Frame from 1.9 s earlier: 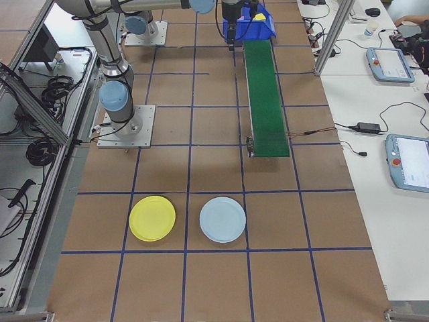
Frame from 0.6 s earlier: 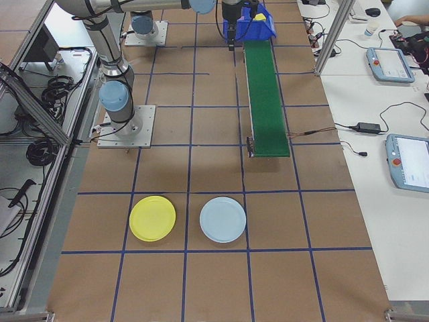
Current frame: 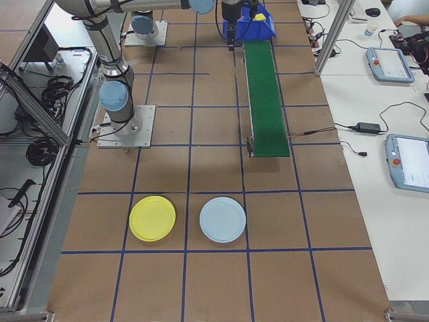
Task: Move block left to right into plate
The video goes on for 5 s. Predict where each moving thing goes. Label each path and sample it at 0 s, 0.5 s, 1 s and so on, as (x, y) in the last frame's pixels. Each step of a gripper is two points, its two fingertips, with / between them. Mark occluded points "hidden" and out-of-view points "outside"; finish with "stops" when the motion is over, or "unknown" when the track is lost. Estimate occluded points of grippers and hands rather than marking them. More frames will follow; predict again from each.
right gripper: (253, 18)/(253, 13) (253, 18)/(253, 13) (253, 18)/(253, 13) (253, 18)/(253, 13) (253, 18)/(253, 13) (253, 18)/(253, 13) (253, 18)/(253, 13) (253, 21)/(253, 16) (253, 28)/(253, 22) (253, 35)/(253, 29) (254, 33)/(253, 27)

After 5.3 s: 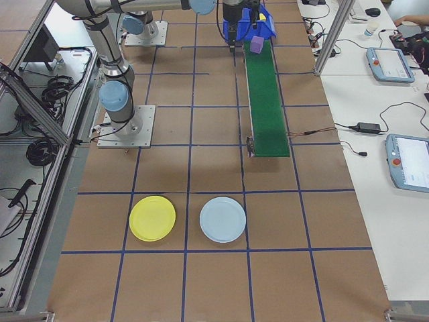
purple block: (257, 45) (257, 48) (258, 52) (258, 56) (259, 59) (259, 63) hidden hidden hidden hidden (262, 84)
yellow block: (259, 19) (259, 19) (259, 19) (259, 19) hidden hidden hidden (264, 10) (263, 15) (262, 24) (260, 32)
left gripper: (232, 52)/(232, 46) (234, 62)/(233, 55) (236, 71)/(235, 64) (239, 81)/(237, 73) (238, 88)/(236, 80) (237, 95)/(235, 87) (240, 116)/(239, 107) (247, 124)/(247, 116) (253, 130)/(252, 122) (255, 136)/(254, 127) (257, 142)/(257, 132)
right gripper: (255, 29)/(254, 22) (257, 25)/(256, 18) (259, 20)/(258, 14) (261, 16)/(260, 10) (261, 17)/(260, 11) (261, 18)/(260, 12) (258, 20)/(257, 14) (260, 15)/(260, 9) (261, 17)/(261, 11) (259, 26)/(259, 20) (257, 35)/(257, 28)

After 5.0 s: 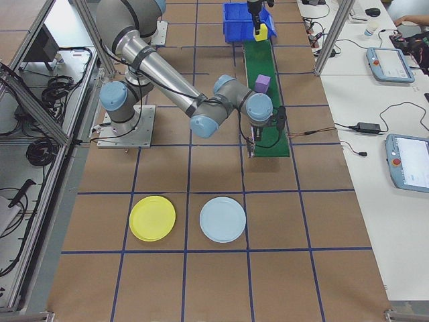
purple block: (262, 84) (263, 88) (264, 92) (265, 96) hidden hidden hidden hidden (267, 128) (268, 130) (268, 133)
yellow block: (260, 32) (259, 37) (259, 42) (258, 47) (259, 51) (259, 56) (260, 60) (260, 64) (261, 68) (261, 72) (262, 77)
left gripper: (257, 142)/(257, 132) (256, 142)/(255, 133) (254, 143)/(254, 133) (252, 144)/(253, 133) (256, 143)/(257, 132) (259, 142)/(261, 131) (262, 141)/(264, 130) (264, 140)/(266, 129) (266, 139)/(268, 127) (267, 139)/(269, 128) (268, 141)/(270, 131)
right gripper: (257, 35)/(257, 28) (255, 30)/(255, 23) (253, 25)/(252, 18) (250, 20)/(249, 13) outside outside outside outside outside outside outside

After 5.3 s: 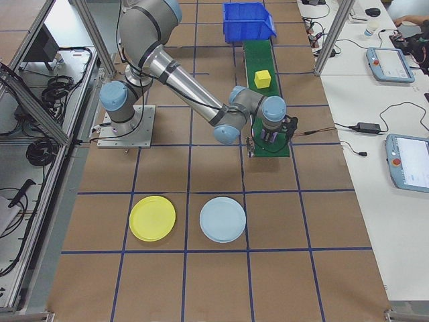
purple block: (269, 135) (270, 138) (265, 150) (247, 182) (229, 214) (225, 220) (223, 221) stops
yellow block: (262, 79) (263, 83) (264, 87) (264, 92) (265, 97) hidden hidden hidden (267, 119) (266, 122) (265, 125)
left gripper: (268, 142)/(270, 132) (269, 145)/(271, 135) (264, 158)/(266, 148) (248, 191)/(248, 180) (232, 224)/(231, 212) (241, 211)/(241, 199) (256, 189)/(255, 177) (270, 167)/(269, 155) (281, 134)/(277, 124) (279, 134)/(274, 124) (276, 135)/(271, 125)

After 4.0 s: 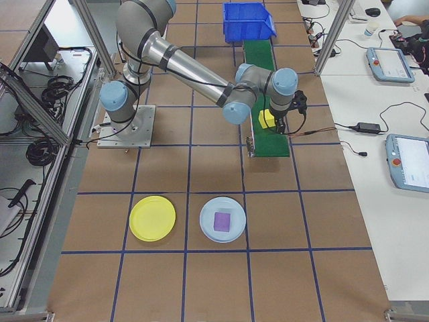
yellow block: (267, 119) (266, 122) (265, 125) (259, 133) (237, 157) (214, 182) (189, 198) (165, 212) (160, 215) stops
left gripper: (282, 133)/(278, 123) (279, 134)/(274, 124) (276, 135)/(271, 125) (268, 142)/(263, 132) (243, 167)/(240, 156) (218, 192)/(218, 181) (191, 210)/(192, 199) (162, 226)/(166, 214) (165, 226)/(168, 214) (177, 222)/(179, 211) (212, 165)/(214, 155)

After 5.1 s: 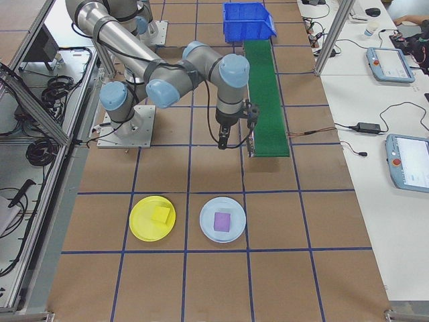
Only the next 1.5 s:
left gripper: (222, 149)/(224, 140) (224, 119)/(225, 110) (226, 88)/(227, 80) (228, 58)/(229, 50)

